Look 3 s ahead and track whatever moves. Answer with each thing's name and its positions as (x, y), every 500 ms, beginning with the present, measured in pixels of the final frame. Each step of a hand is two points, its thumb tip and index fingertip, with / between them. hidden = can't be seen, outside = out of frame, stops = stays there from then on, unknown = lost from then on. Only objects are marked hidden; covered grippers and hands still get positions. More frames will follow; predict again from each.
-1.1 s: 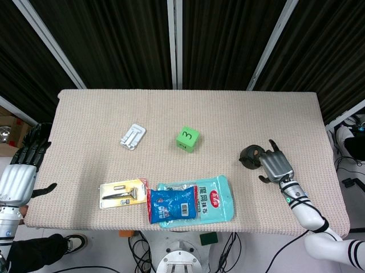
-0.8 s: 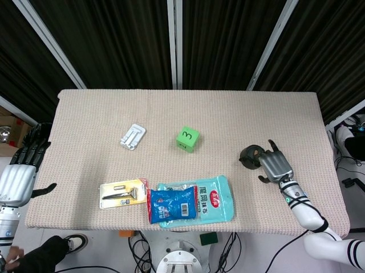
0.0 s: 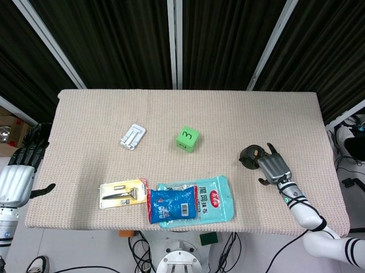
small black teapot: (252, 157) (252, 157) (250, 162) (251, 168) (255, 161) (253, 159) (253, 157)
right robot hand: (259, 180)/(255, 164) (257, 180)/(258, 172) (250, 179)/(257, 170) (255, 172)/(254, 161) (257, 166)/(254, 157) (255, 164)/(253, 154) (255, 162)/(252, 153)

